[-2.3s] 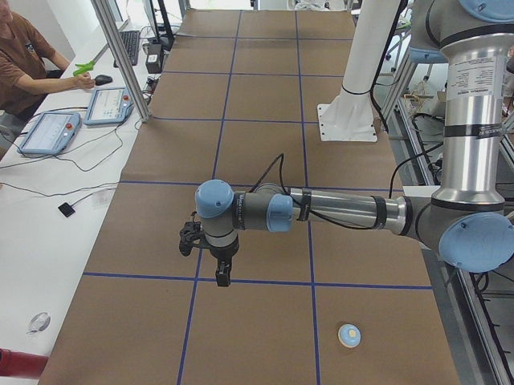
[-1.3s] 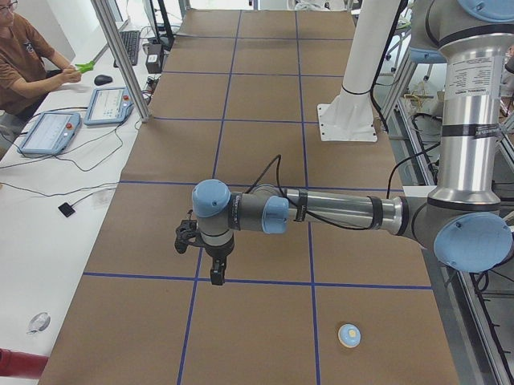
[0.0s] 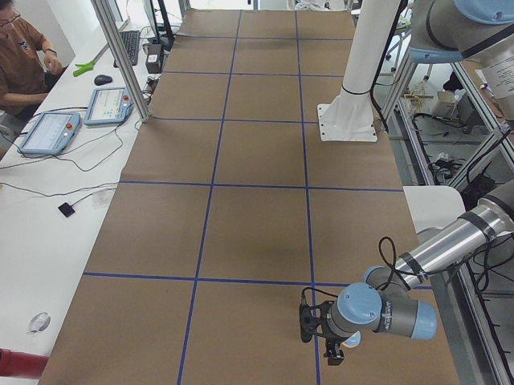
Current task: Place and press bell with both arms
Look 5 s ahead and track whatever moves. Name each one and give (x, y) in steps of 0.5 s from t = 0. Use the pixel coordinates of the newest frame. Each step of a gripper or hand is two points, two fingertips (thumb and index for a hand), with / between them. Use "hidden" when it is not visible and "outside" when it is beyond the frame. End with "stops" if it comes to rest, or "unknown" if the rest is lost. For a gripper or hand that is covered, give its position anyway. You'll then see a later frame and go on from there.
hand on the right: (50, 67)/(55, 74) (21, 23)/(15, 19) (19, 17)/(12, 13) (19, 16)/(12, 10) (20, 14)/(14, 7) (20, 14)/(14, 7) (20, 14)/(14, 7) (20, 14)/(14, 7) (20, 13)/(14, 7) (20, 13)/(14, 7) (23, 18)/(17, 12)
robot's left gripper: (326, 354)/(322, 321) (333, 348)/(328, 316) (335, 346)/(330, 315) (330, 342)/(325, 310) (332, 339)/(325, 309) (343, 342)/(336, 312) (352, 347)/(346, 315) stops

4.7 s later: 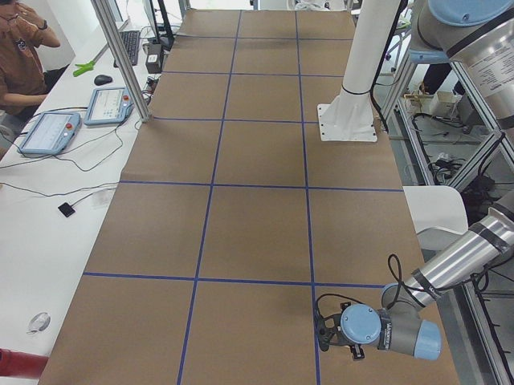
hand on the right: (20, 13)/(14, 6) (25, 22)/(19, 17) (30, 31)/(25, 27) (33, 38)/(29, 34) outside outside outside outside outside outside outside
robot's left gripper: (353, 347)/(346, 317) (353, 349)/(345, 318) (355, 349)/(347, 319) (354, 345)/(349, 325) (350, 336)/(345, 316) (341, 320)/(337, 301) (319, 302)/(315, 283) (279, 278)/(276, 260) (240, 242)/(236, 226) (219, 187)/(215, 174) (227, 137)/(223, 127)

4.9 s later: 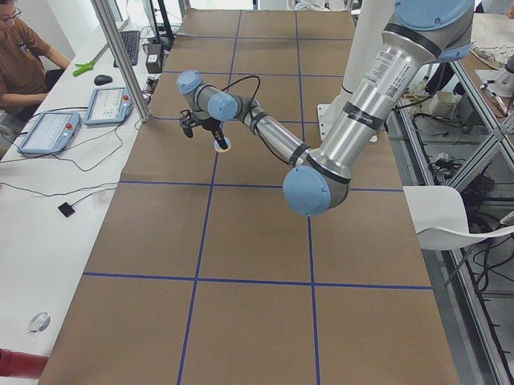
small blue and white bell: (222, 144) (225, 121) (228, 116) (230, 114) (229, 114) (226, 115) (224, 116) stops
robot's left gripper: (225, 149)/(221, 138) (229, 122)/(225, 114) (232, 117)/(228, 109) (233, 118)/(229, 110) (230, 116)/(227, 108) (227, 118)/(223, 110) (226, 119)/(223, 111) (226, 120)/(223, 110) (226, 119)/(221, 107) (214, 109)/(208, 97) (200, 122)/(195, 107)
robot's right gripper: (254, 7)/(255, 2) (254, 6)/(254, 1) (254, 6)/(254, 0) (253, 6)/(254, 0) (253, 6)/(254, 0) (253, 6)/(254, 0) (253, 6)/(254, 0) (253, 6)/(253, 0) (253, 6)/(253, 0) (247, 3)/outside (237, 6)/(237, 1)

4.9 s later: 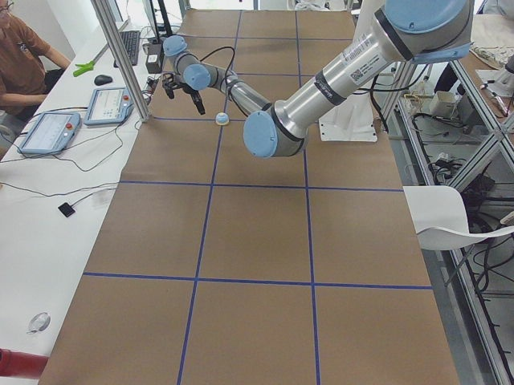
hand on the left: outside outside outside outside outside (18, 23)/(21, 16) (18, 15)/(20, 9) (36, 32)/(40, 28) (53, 48)/(59, 48) (62, 57)/(68, 57) (63, 58)/(70, 58)
robot's left gripper: (203, 114)/(197, 100) (193, 146)/(192, 128) (190, 180)/(193, 159) (196, 189)/(199, 167) (198, 191)/(201, 169) stops
robot's right gripper: (241, 4)/outside (228, 17)/(230, 11) (226, 40)/(230, 33) (226, 64)/(232, 56) (214, 87)/(222, 80) (213, 99)/(220, 92) (216, 106)/(220, 103) (217, 108)/(217, 108) (219, 111)/(219, 111) stops

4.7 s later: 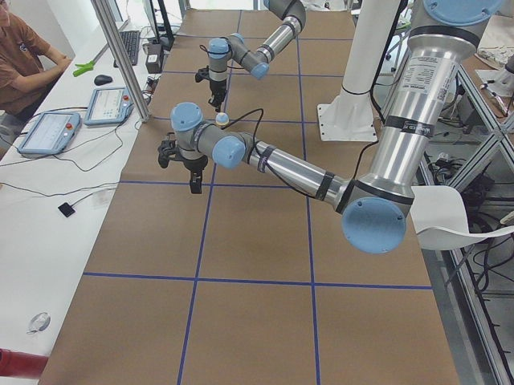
robot's right gripper: (217, 112)/(217, 112) (217, 112)/(217, 112) (217, 113)/(217, 113) (219, 114)/(219, 114) (220, 115)/(220, 115) (220, 115)/(220, 115) (217, 113)/(217, 113) (218, 113)/(218, 113) (220, 114)/(220, 114) (214, 108)/(214, 108) (211, 97)/(214, 94)

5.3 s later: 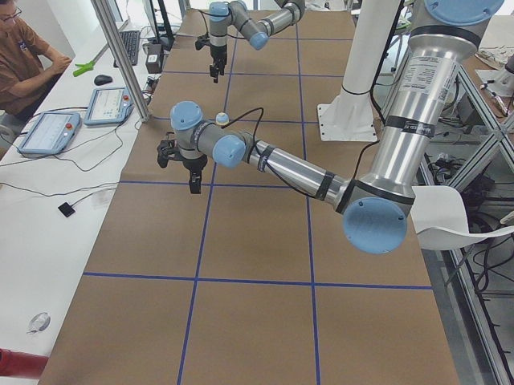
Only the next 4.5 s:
robot's left gripper: (197, 193)/(200, 171) (195, 208)/(200, 185) (200, 249)/(207, 222) (218, 293)/(225, 262) (239, 311)/(242, 278) (235, 296)/(238, 266) (234, 286)/(237, 257) (235, 280)/(239, 252) stops
robot's right gripper: (215, 83)/(221, 76) (228, 52)/(229, 41) (242, 28)/(240, 18) (255, 13)/(253, 6) (261, 12)/(260, 6) (258, 10)/(259, 3) (257, 10)/(258, 4) (257, 10)/(257, 3) (258, 7)/(259, 1) (259, 7)/(261, 1)

